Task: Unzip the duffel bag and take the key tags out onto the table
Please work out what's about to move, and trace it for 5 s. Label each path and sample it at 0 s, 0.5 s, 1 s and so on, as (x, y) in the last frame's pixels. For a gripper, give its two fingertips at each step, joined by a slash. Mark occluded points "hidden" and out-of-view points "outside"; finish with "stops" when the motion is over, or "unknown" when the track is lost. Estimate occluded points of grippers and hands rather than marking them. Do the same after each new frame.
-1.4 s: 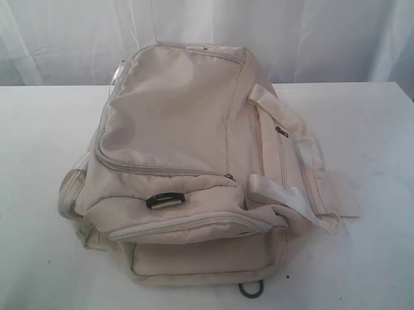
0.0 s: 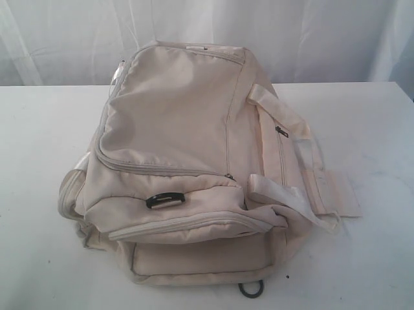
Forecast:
robot's left gripper: outside outside outside outside (70, 145)/(71, 146) (83, 156)/(85, 158) (84, 155)/(85, 157) (84, 155)/(85, 156) (88, 153)/(90, 155) (145, 118)/(146, 119) (189, 158)/(190, 160)
robot's right gripper: outside outside outside outside (281, 148)/(286, 146) (201, 198)/(232, 181) (179, 235)/(210, 213) (166, 247)/(197, 223) (174, 261)/(203, 234) (292, 186)/(328, 157) (249, 209)/(279, 181)

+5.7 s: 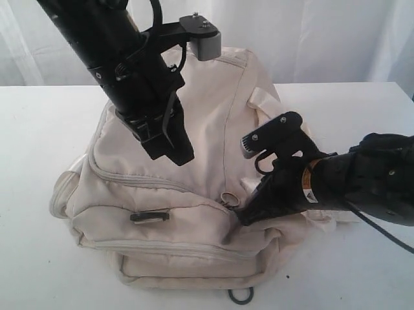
robot's left gripper: (188, 157)/(189, 159) (199, 146)/(200, 149) (222, 136)/(238, 162) (236, 134)/(256, 157) (240, 139)/(262, 160) (242, 141)/(265, 160) (254, 149)/(257, 151) (245, 143)/(247, 146) (210, 153)/(211, 156) (179, 170)/(180, 173) (155, 156)/(155, 159)
robot's right gripper: (260, 192)/(261, 191) (271, 147)/(271, 147) (277, 146)/(277, 146) (273, 144)/(273, 144) (275, 142)/(275, 142) (268, 134)/(269, 134) (268, 134)/(269, 134) (269, 133)/(269, 133) (272, 135)/(272, 135) (277, 138)/(277, 138) (285, 139)/(285, 139)

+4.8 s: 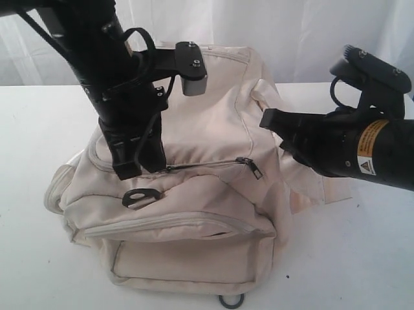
robot's left gripper: (160, 164)/(161, 167) (151, 165)/(152, 168) (144, 167)/(149, 190) (133, 170)/(137, 196) (128, 183)/(129, 185) (128, 164)/(133, 193) (137, 177)/(145, 212) (138, 189)/(139, 192) (117, 146)/(117, 150) (122, 142)/(123, 146) (124, 139)/(125, 143)
robot's right gripper: (283, 140)/(283, 140) (285, 139)/(285, 139) (286, 139)/(286, 139) (286, 139)/(286, 139) (286, 139)/(286, 139) (286, 139)/(286, 139) (285, 138)/(285, 138) (285, 138)/(285, 138) (289, 141)/(289, 141) (272, 127)/(315, 114) (258, 101)/(301, 70)

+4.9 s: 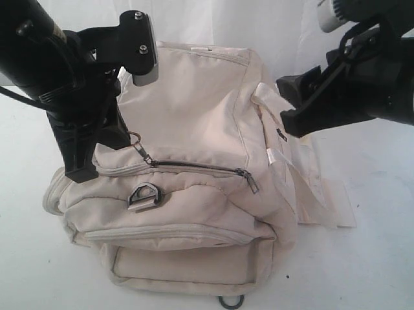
beige duffel bag: (185, 172) (185, 172) (185, 172) (188, 172) (196, 173) (207, 174) (208, 176) (208, 176) (208, 176) (214, 183) (222, 195)
robot's left gripper: (124, 139)/(126, 143) (127, 141)/(128, 145) (127, 142)/(128, 146) (120, 146)/(121, 150) (90, 145)/(91, 149) (72, 128)/(74, 132) (77, 131)/(79, 135) (98, 133)/(99, 136) (103, 139)/(104, 142) (101, 135)/(103, 138) (95, 133)/(97, 136)
robot's right gripper: (278, 87)/(324, 60) (162, 180)/(190, 129) (157, 230)/(174, 181) (181, 207)/(183, 202) (220, 205)/(221, 200) (280, 189)/(281, 184) (284, 201)/(299, 174) (232, 197)/(274, 154) (127, 206)/(163, 170) (187, 213)/(189, 211) (246, 237)/(247, 234)

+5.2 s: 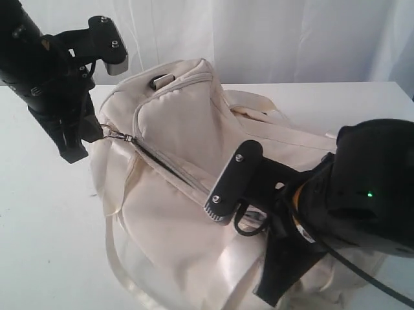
beige duffel bag: (225, 200) (232, 201) (237, 201) stops
robot's left gripper: (95, 133)/(97, 136) (96, 133)/(98, 136) (92, 128)/(94, 132) (100, 117)/(102, 120) (102, 114)/(104, 117) (106, 107)/(108, 111) (131, 92)/(132, 95) (151, 75)/(152, 78) (168, 67)/(170, 70) (173, 69)/(174, 72) (180, 68)/(181, 71)
robot's right gripper: (283, 235)/(285, 232) (319, 218)/(321, 215) (241, 191)/(275, 151) (132, 197)/(158, 152) (147, 175)/(172, 130) (153, 159)/(156, 154) (150, 162)/(151, 160) (156, 179)/(158, 177) (155, 186)/(156, 183) (154, 189)/(155, 187) (154, 190)/(155, 187)

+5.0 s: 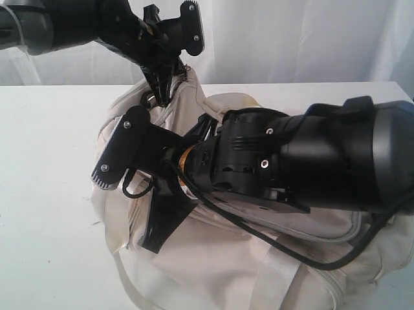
beige duffel bag: (238, 203) (238, 206) (238, 206) (239, 205) (239, 205) (239, 205) (239, 205) (242, 199) (248, 188) (250, 181) (252, 177)
robot's left gripper: (180, 68)/(181, 71) (157, 42)/(167, 76) (83, 53)/(91, 71) (61, 62)/(62, 64) (17, 163)/(18, 165) (16, 198)/(18, 200) (18, 195)/(20, 197) (21, 195)/(23, 197) (24, 194)/(26, 196) (37, 196)/(39, 198) (40, 198)/(42, 200)
robot's right gripper: (154, 190)/(155, 187) (153, 198)/(154, 195) (156, 201)/(162, 191) (176, 184)/(198, 150) (219, 204)/(242, 168) (220, 212)/(236, 181) (231, 203)/(239, 185) (261, 92)/(261, 91) (293, 48)/(294, 47) (305, 61)/(314, 51) (318, 29)/(339, 4)

